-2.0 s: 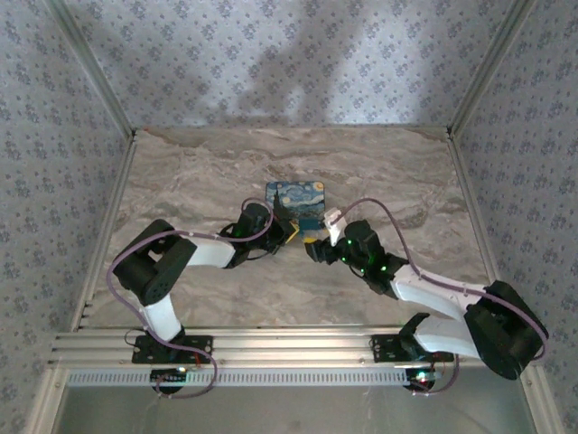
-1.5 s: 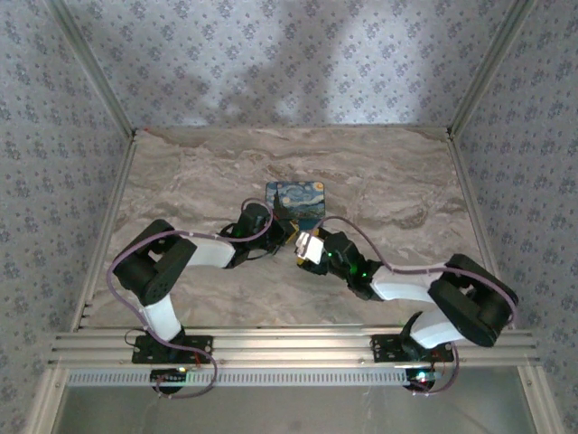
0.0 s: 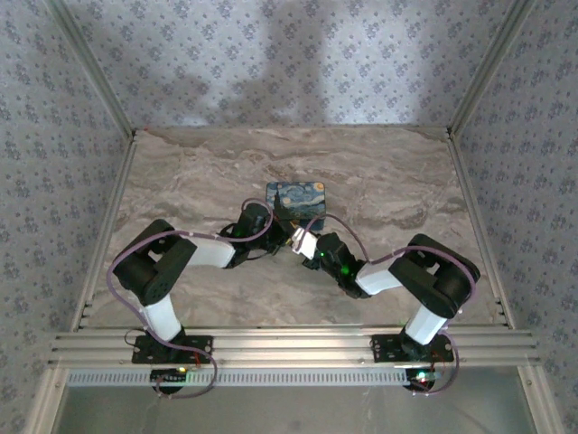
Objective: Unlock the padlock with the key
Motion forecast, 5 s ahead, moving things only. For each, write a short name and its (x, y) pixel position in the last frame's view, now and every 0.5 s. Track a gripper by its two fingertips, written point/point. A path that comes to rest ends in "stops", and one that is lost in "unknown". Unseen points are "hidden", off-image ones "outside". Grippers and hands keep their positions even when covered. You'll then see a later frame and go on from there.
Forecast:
robot's left gripper: (296, 231)/(296, 231) (296, 230)/(296, 230) (295, 230)/(295, 230) (294, 230)/(295, 230) (283, 232)/(289, 224) (249, 213)/(259, 203) (260, 198)/(273, 189) (265, 208)/(278, 201) (264, 215)/(276, 209) stops
robot's right gripper: (301, 240)/(304, 235) (303, 237)/(303, 237) (302, 237)/(302, 237) (302, 237)/(302, 237) (304, 238)/(304, 237) (307, 236)/(308, 236) (307, 238)/(311, 240) (308, 225)/(316, 227) (305, 215)/(314, 217) (298, 223)/(308, 225) (294, 223)/(302, 224)

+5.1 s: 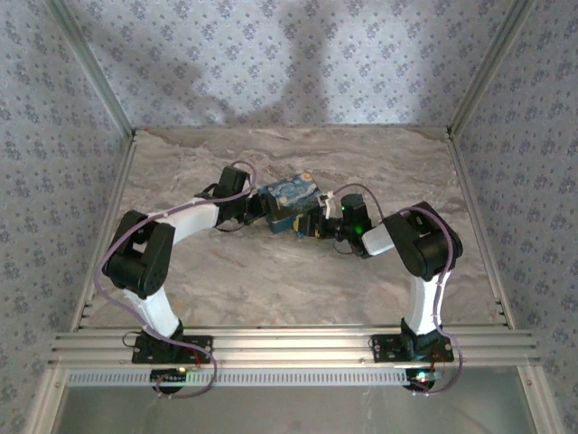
small blue padlock: (299, 231) (298, 230) (296, 229) (295, 229) (296, 229) (296, 229) (301, 227) (303, 223) (318, 215) (323, 250) (326, 275)
small silver key: (299, 238) (297, 237) (294, 236) (293, 236) (292, 236) (292, 237) (297, 234) (299, 231) (315, 223) (321, 259) (326, 284)
robot's left gripper: (264, 215)/(276, 209) (264, 215)/(276, 209) (264, 215)/(276, 208) (264, 215)/(276, 209) (264, 215)/(276, 209) (264, 215)/(276, 209) (264, 216)/(276, 209) (264, 216)/(277, 209) (259, 211)/(273, 204) (223, 194)/(243, 189) (197, 201)/(219, 193)
robot's right gripper: (294, 224)/(302, 224) (294, 223)/(300, 224) (296, 224)/(299, 225) (295, 223)/(299, 223) (294, 221)/(298, 221) (297, 222)/(298, 222) (304, 221)/(304, 221) (308, 216)/(308, 216) (323, 210)/(323, 210) (324, 235)/(324, 235) (327, 272)/(328, 272)

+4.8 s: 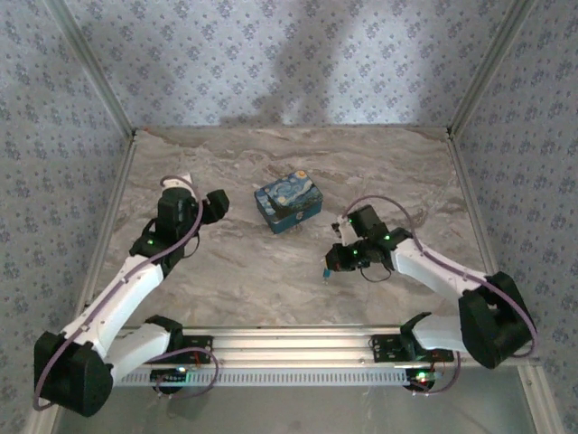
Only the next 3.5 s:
robot's left gripper: (200, 201)/(221, 193) (195, 202)/(218, 194) (184, 195)/(212, 188) (154, 205)/(187, 199) (153, 217)/(186, 212) (163, 214)/(194, 212) (168, 212)/(197, 210) (167, 205)/(197, 204)
robot's right gripper: (327, 264)/(327, 264) (322, 271)/(327, 271) (340, 224)/(355, 224) (381, 208)/(412, 212) (383, 207)/(414, 207) stops

